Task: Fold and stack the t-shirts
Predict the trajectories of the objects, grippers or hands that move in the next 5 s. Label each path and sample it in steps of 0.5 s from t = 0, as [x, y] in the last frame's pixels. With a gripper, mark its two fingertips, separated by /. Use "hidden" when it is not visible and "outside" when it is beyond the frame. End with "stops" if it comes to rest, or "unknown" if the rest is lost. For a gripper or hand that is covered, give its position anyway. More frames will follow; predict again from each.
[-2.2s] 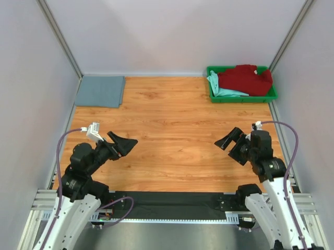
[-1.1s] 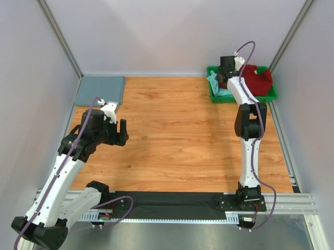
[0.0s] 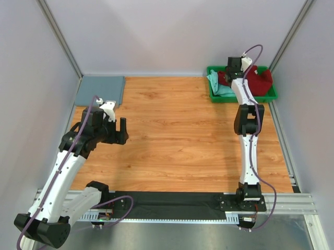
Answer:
dark red t-shirt: [246, 80] [254, 64] [229, 89] [203, 116] [178, 142] [175, 130] [173, 122] [174, 136] stops
robot's left gripper: [111, 134]/[128, 136] [114, 129]/[131, 128] [119, 133]/[134, 129] [137, 148]/[151, 143] [151, 124]/[165, 122] [158, 123]/[158, 123] [145, 103]/[145, 103] [144, 148]/[160, 150] [121, 141]/[129, 137] [116, 152]/[127, 145] [118, 148]/[128, 141]
robot's right gripper: [233, 78]/[233, 78] [260, 42]/[260, 42] [214, 67]/[214, 67] [203, 136]/[215, 139] [200, 146]/[211, 150] [203, 130]/[203, 130] [224, 85]/[224, 86] [220, 132]/[230, 137] [171, 123]/[181, 123] [167, 126]/[173, 125] [169, 126]/[171, 125]

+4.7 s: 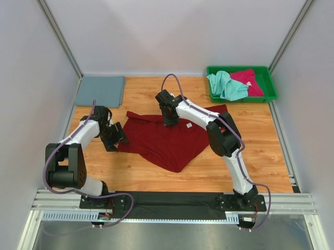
dark red t-shirt: [174, 136] [174, 136] [174, 136] [174, 136] [174, 136] [174, 120] [176, 100] [177, 137] [178, 161] stops
robot's left gripper: [119, 150]/[129, 144] [117, 150]/[127, 144] [114, 150]/[127, 142] [120, 150]/[131, 142] [120, 151]/[128, 145] [120, 145]/[120, 145] [96, 88]/[96, 88] [95, 132]/[95, 132] [93, 151]/[107, 141] [121, 123]/[134, 120] [124, 129]/[137, 128]
robot's right gripper: [169, 126]/[172, 125] [175, 127]/[175, 127] [211, 158]/[219, 160] [165, 120]/[177, 120] [163, 126]/[169, 126] [173, 123]/[173, 123] [215, 45]/[215, 45] [234, 122]/[234, 122] [225, 162]/[238, 168] [216, 122]/[224, 125] [211, 135]/[222, 138]

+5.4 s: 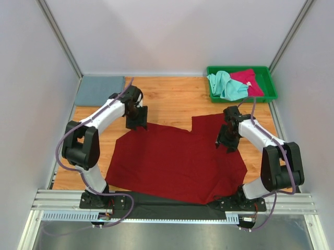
dark red t-shirt: [178, 161] [176, 146] [173, 135] [173, 135] [173, 135] [173, 135] [174, 136] [174, 136] [174, 137] [175, 138] [175, 140]
robot's left gripper: [137, 130]/[146, 129] [140, 132]/[149, 129] [128, 120]/[139, 117] [116, 135]/[124, 133] [117, 142]/[123, 140] [117, 142]/[124, 140] [114, 139]/[125, 136] [114, 138]/[125, 136] [118, 145]/[123, 144] [118, 148]/[118, 148] [118, 156]/[120, 155]
robot's right gripper: [218, 148]/[226, 152] [207, 136]/[215, 139] [210, 114]/[219, 116] [217, 128]/[221, 129] [214, 126]/[218, 127] [216, 124]/[217, 125] [221, 126]/[221, 126] [220, 132]/[221, 132] [218, 132]/[222, 133] [218, 133]/[223, 134] [221, 134]/[228, 137]

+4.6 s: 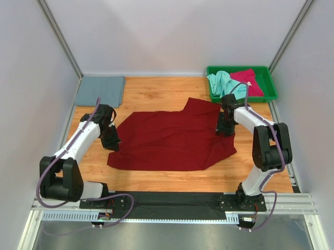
dark red t-shirt: [175, 139] [175, 141] [174, 140] [173, 140] [171, 138] [166, 95] [163, 94] [176, 115] [164, 129] [160, 116] [160, 115]
robot's left gripper: [118, 150]/[118, 150] [110, 152]/[124, 146] [114, 123]/[129, 121] [121, 128]/[128, 127] [124, 122]/[124, 122] [105, 80]/[105, 80] [89, 72]/[89, 72] [77, 78]/[77, 78] [108, 84]/[108, 84] [98, 88]/[113, 87] [89, 131]/[103, 126]
robot's right gripper: [219, 134]/[225, 136] [219, 128]/[226, 132] [212, 110]/[220, 112] [213, 115]/[219, 116] [215, 112]/[215, 112] [234, 66]/[234, 66] [253, 62]/[253, 62] [283, 62]/[283, 62] [221, 67]/[221, 67] [204, 65]/[211, 67] [203, 107]/[211, 108]

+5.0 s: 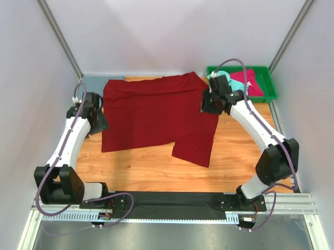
dark red t-shirt: [160, 115] [160, 115] [160, 115] [160, 115] [160, 115] [160, 115] [160, 115] [161, 115] [160, 102] [171, 106] [160, 141]
robot's left gripper: [89, 137]/[103, 131] [96, 158]/[103, 151] [100, 154]/[105, 148] [100, 153]/[103, 149] [102, 147]/[102, 147] [101, 147]/[101, 147] [102, 148]/[102, 148] [102, 147]/[102, 147] [84, 105]/[84, 105] [38, 64]/[38, 64] [30, 45]/[30, 45]
robot's right gripper: [202, 111]/[210, 112] [202, 137]/[210, 137] [203, 142]/[211, 142] [204, 146]/[211, 147] [203, 164]/[211, 168] [202, 163]/[207, 166] [205, 162]/[210, 165] [209, 160]/[209, 160] [237, 85]/[237, 85] [311, 92]/[311, 92] [300, 63]/[300, 63]

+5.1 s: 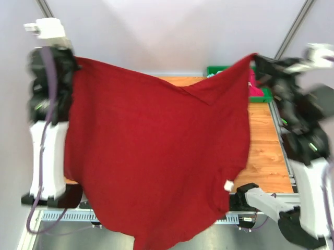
dark red t-shirt: [157, 151] [167, 145] [169, 136] [168, 139] [167, 133] [160, 108] [152, 153] [160, 162] [168, 148] [169, 141] [174, 91]
robot's left gripper: [68, 50]/[68, 50] [112, 95]/[112, 95] [111, 89]/[111, 89] [110, 102]/[110, 102] [103, 82]/[103, 82] [30, 56]/[30, 56] outside [102, 83]/[102, 83] [117, 96]/[117, 96] [109, 89]/[109, 89] [55, 38]/[55, 38]
robot's right gripper: [255, 54]/[255, 54] [222, 88]/[222, 88] [218, 89]/[218, 89] [224, 99]/[224, 99] [232, 84]/[232, 84] [287, 79]/[287, 79] outside [238, 78]/[238, 78] [223, 96]/[223, 96] [225, 81]/[225, 81] [288, 48]/[288, 48]

